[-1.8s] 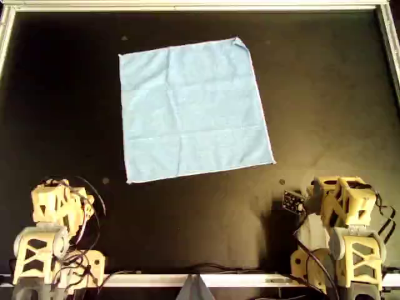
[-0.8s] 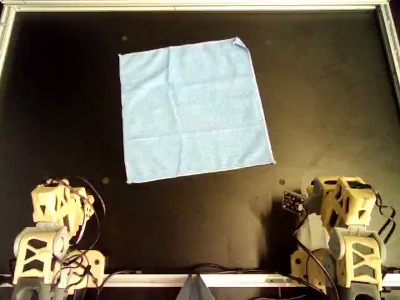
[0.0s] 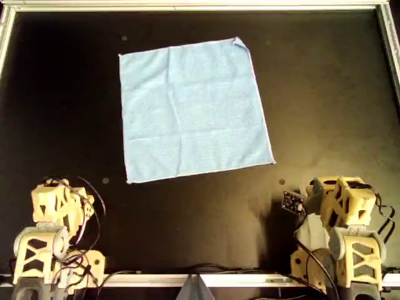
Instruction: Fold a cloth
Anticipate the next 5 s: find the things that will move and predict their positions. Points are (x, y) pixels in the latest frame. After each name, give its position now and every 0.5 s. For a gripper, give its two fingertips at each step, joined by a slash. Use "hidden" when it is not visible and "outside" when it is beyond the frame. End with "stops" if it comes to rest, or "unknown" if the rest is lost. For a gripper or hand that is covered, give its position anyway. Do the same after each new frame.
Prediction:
left gripper: (79, 197)/(76, 197) (80, 179)/(78, 179) (87, 157)/(84, 158) (106, 170)/(102, 167) (126, 183)/(119, 175) (135, 183)/(127, 174) (138, 180)/(128, 170) (137, 177)/(128, 168) (138, 171)/(129, 161) (133, 163)/(127, 156) (130, 160)/(127, 157)
right gripper: (311, 187)/(313, 186) (304, 167)/(307, 164) (285, 166)/(289, 160) (277, 171)/(280, 163) (270, 175)/(272, 165) (264, 171)/(267, 162) (265, 166)/(261, 156) (263, 157)/(259, 147) (261, 149)/(260, 141) (261, 145)/(261, 141) (261, 144)/(261, 141)

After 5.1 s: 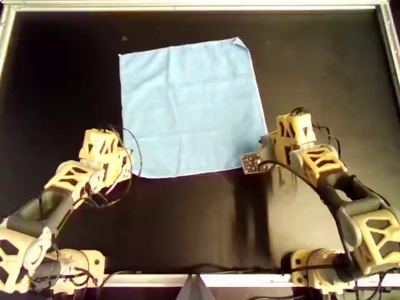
light blue cloth: (193, 111) (193, 111) (193, 111) (199, 118) (200, 118) (200, 108) (199, 98) (200, 94) (200, 91) (199, 88) (200, 87)
left gripper: (130, 159)/(127, 157) (131, 159)/(128, 157) (130, 160)/(127, 158) (127, 159)/(124, 157) (126, 154)/(123, 152) (131, 127)/(128, 126) (136, 101)/(133, 99) (140, 91)/(137, 90) (139, 77)/(137, 76) (136, 66)/(134, 64) (137, 67)/(134, 65)
right gripper: (261, 144)/(261, 141) (261, 144)/(261, 141) (262, 145)/(262, 142) (271, 166)/(271, 163) (267, 161)/(267, 158) (259, 129)/(259, 126) (251, 97)/(251, 94) (254, 88)/(254, 85) (254, 76)/(255, 74) (258, 67)/(259, 65) (262, 66)/(264, 62)

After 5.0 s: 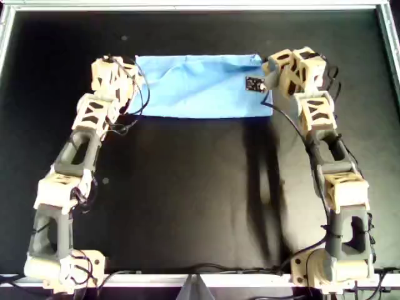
left gripper: (137, 67)/(134, 65) (139, 65)/(130, 61) (108, 62)/(98, 57) (78, 59)/(66, 54) (44, 150)/(36, 151) (88, 138)/(82, 142) (103, 140)/(96, 139) (119, 141)/(110, 136) (127, 131)/(118, 125) (133, 120)/(125, 113) (137, 111)/(128, 104)
right gripper: (262, 66)/(264, 62) (262, 64)/(268, 51) (297, 66)/(306, 53) (333, 67)/(343, 55) (327, 132)/(336, 122) (303, 152)/(309, 144) (296, 149)/(298, 140) (288, 146)/(288, 136) (273, 132)/(273, 122) (265, 122)/(266, 111) (262, 118)/(263, 108)

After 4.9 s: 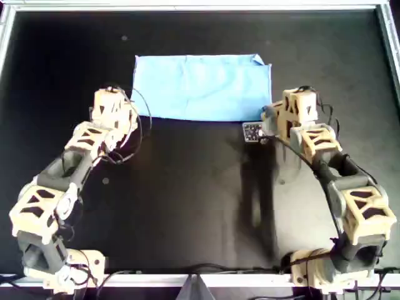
light blue cloth: (201, 88) (201, 88) (202, 89) (202, 89) (199, 101) (193, 120) (194, 132) (196, 139) stops
left gripper: (136, 112)/(127, 105) (138, 108)/(131, 102) (137, 107)/(133, 104) (137, 107)/(134, 105) (131, 119)/(129, 117) (123, 140)/(121, 138) (124, 151)/(122, 149) (128, 158)/(125, 155) (126, 157)/(121, 154) (109, 153)/(102, 152) (94, 150)/(88, 153)
right gripper: (262, 119)/(263, 109) (261, 114)/(262, 107) (262, 113)/(262, 109) (262, 112)/(262, 109) (265, 117)/(265, 114) (260, 138)/(260, 135) (261, 151)/(261, 148) (263, 159)/(263, 156) (267, 165)/(267, 157) (293, 157)/(296, 147) (308, 153)/(314, 144)

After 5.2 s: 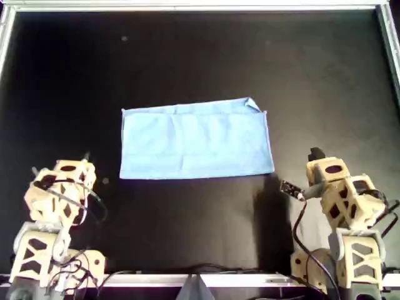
light blue cloth: (197, 141) (197, 141) (197, 141) (197, 141) (197, 141) (200, 142) (206, 143) (198, 143) (184, 141) (173, 140) (168, 141)
right gripper: (309, 157)/(314, 148) (283, 168)/(285, 159) (273, 172)/(272, 163) (264, 170)/(263, 161) (260, 169)/(258, 163) (264, 165)/(265, 162) (275, 160)/(276, 157) (243, 146)/(244, 144) (190, 135)/(192, 133) (153, 138)/(154, 136) (140, 150)/(140, 146)

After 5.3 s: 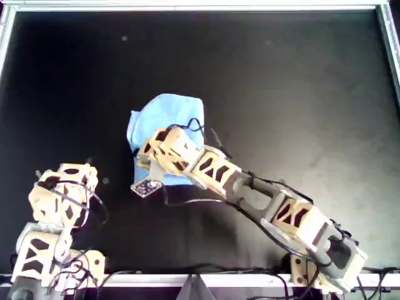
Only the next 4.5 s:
right gripper: (135, 157)/(135, 152) (160, 135)/(160, 125) (217, 95)/(219, 84) (283, 110)/(287, 100) (324, 134)/(329, 126) (327, 138)/(333, 131) (331, 142)/(337, 135) (330, 147)/(336, 141) (324, 155)/(329, 149) (318, 163)/(322, 157)

